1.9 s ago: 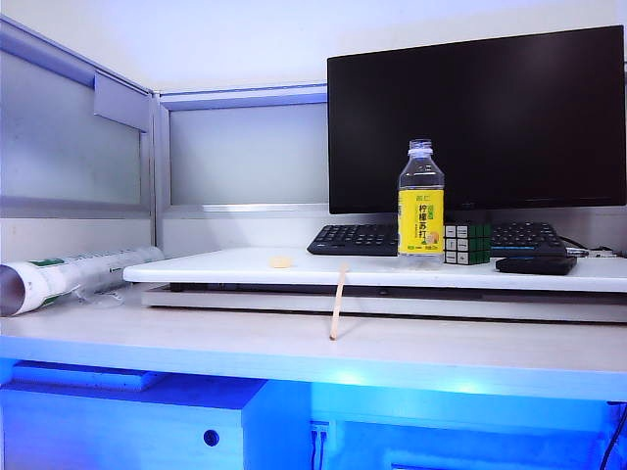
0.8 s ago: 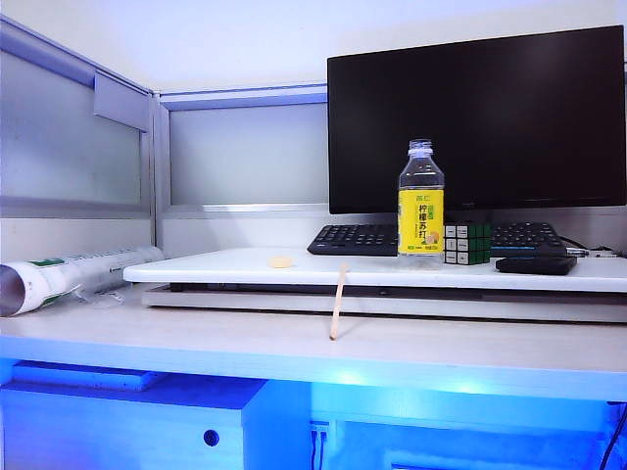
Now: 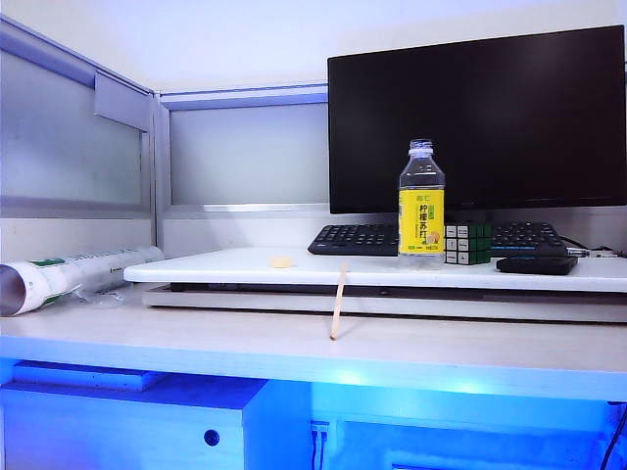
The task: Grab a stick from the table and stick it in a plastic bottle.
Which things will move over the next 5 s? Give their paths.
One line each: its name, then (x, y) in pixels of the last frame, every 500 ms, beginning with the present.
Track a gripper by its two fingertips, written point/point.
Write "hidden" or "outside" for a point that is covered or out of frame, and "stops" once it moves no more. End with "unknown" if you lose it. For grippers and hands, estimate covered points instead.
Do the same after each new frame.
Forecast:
thin wooden stick: (339, 301) (339, 301) (339, 301) (339, 301) (339, 301) (339, 301) (338, 300) (335, 298) (333, 179) (340, 81) (371, 63)
robot's right gripper: outside outside outside/(586, 17) (400, 90)/(460, 148) (332, 221)/(385, 267) (308, 271)/(361, 311) (308, 282)/(360, 320) (325, 301)/(332, 307) (318, 168)/(320, 171) (325, 70)/(327, 72) (359, 51)/(362, 52)

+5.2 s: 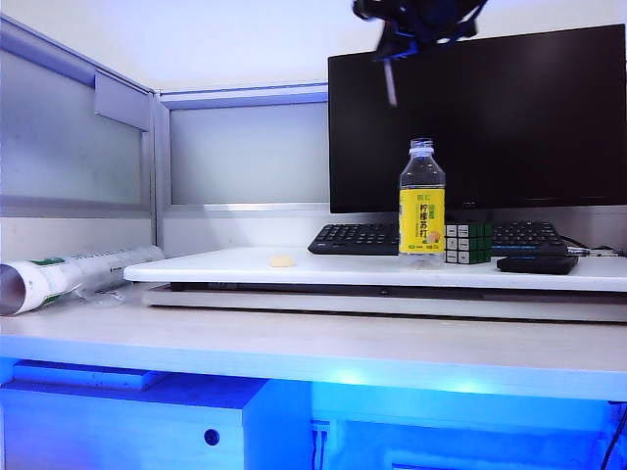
thin wooden stick: (388, 64) (401, 71) (406, 90) (421, 92) (419, 95) (418, 100) (421, 153) (424, 221) stops
robot's right gripper: (377, 55)/(379, 55) (394, 58)/(397, 58) (395, 83)/(398, 83) (409, 86)/(411, 86) (408, 88)/(410, 88) (407, 94)/(409, 94) (406, 106)/(408, 106) (396, 108)/(417, 108) (416, 74)/(419, 74) (435, 19)/(438, 19) (506, 0)/(509, 1)

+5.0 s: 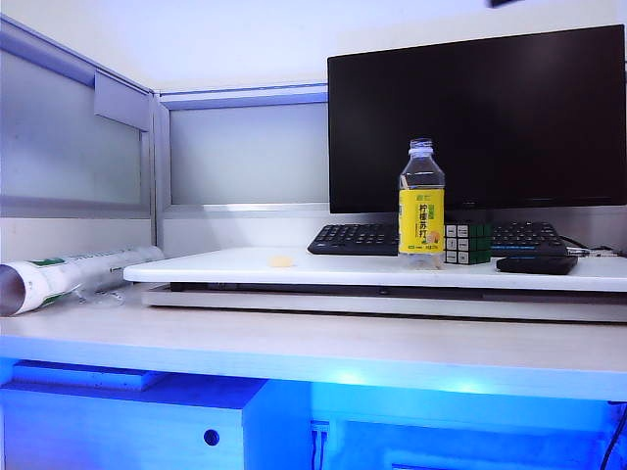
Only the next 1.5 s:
robot's right gripper: outside (596, 25)/(599, 25) outside outside

